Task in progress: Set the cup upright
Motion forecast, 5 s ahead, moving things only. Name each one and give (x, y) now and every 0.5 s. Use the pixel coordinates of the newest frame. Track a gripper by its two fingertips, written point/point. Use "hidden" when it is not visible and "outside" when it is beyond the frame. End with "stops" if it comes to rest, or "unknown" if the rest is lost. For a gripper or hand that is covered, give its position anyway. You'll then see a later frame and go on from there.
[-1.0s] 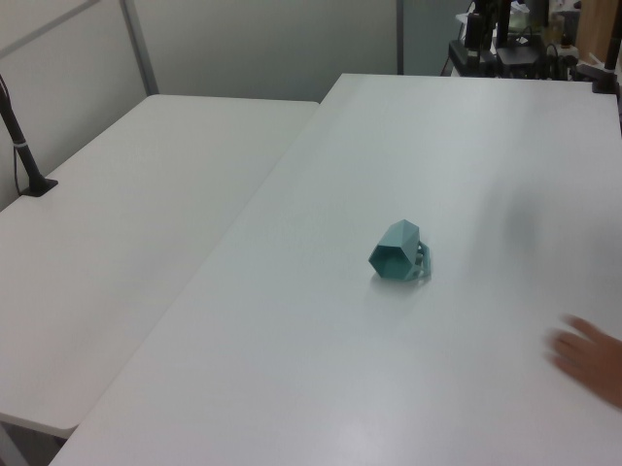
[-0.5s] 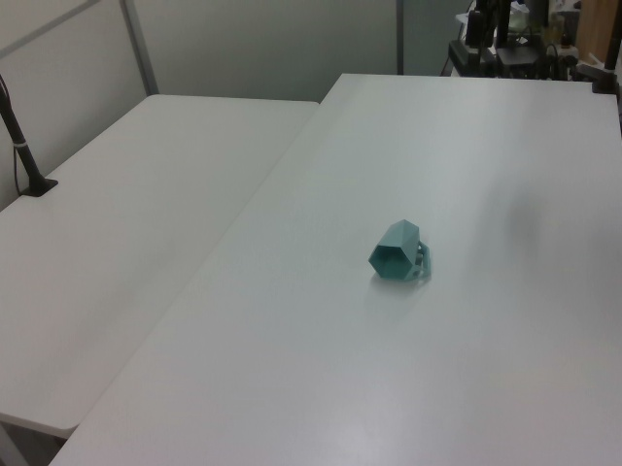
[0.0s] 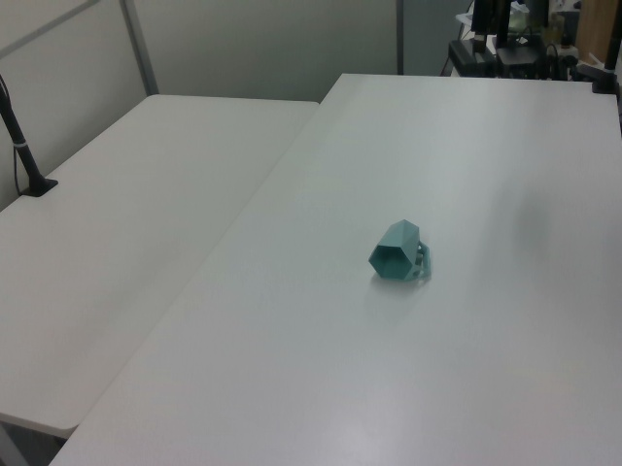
gripper: (491, 32)/(479, 49) (485, 28)/(471, 46) (457, 67)/(443, 106) (431, 132)/(419, 181) (404, 171)/(395, 223) (383, 216)/(376, 266) (387, 229)/(382, 276) (388, 230)/(384, 273) (388, 230)/(386, 252) (390, 229)/(389, 235) (387, 217)/(386, 221)

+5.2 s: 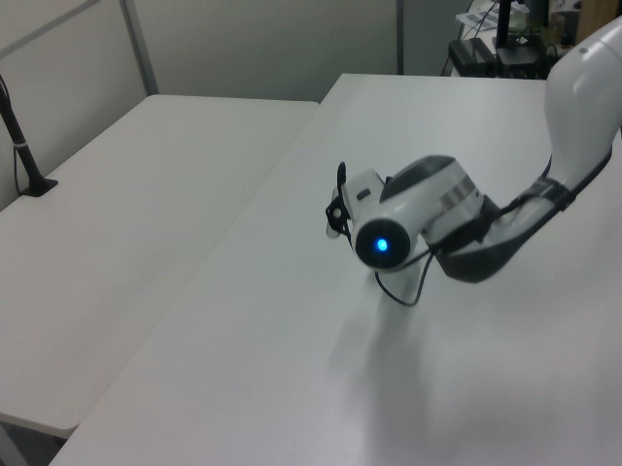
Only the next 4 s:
teal hexagonal cup: hidden (397, 185) (425, 150) (446, 147) (446, 163) (447, 177) stops
gripper: (388, 206)/(387, 210) (402, 155)/(400, 158) (436, 133)/(434, 135) (454, 131)/(452, 133) (453, 154)/(452, 155) (450, 164)/(448, 166) (461, 151)/(447, 161) (481, 67)/(461, 80) (479, 55)/(463, 69)

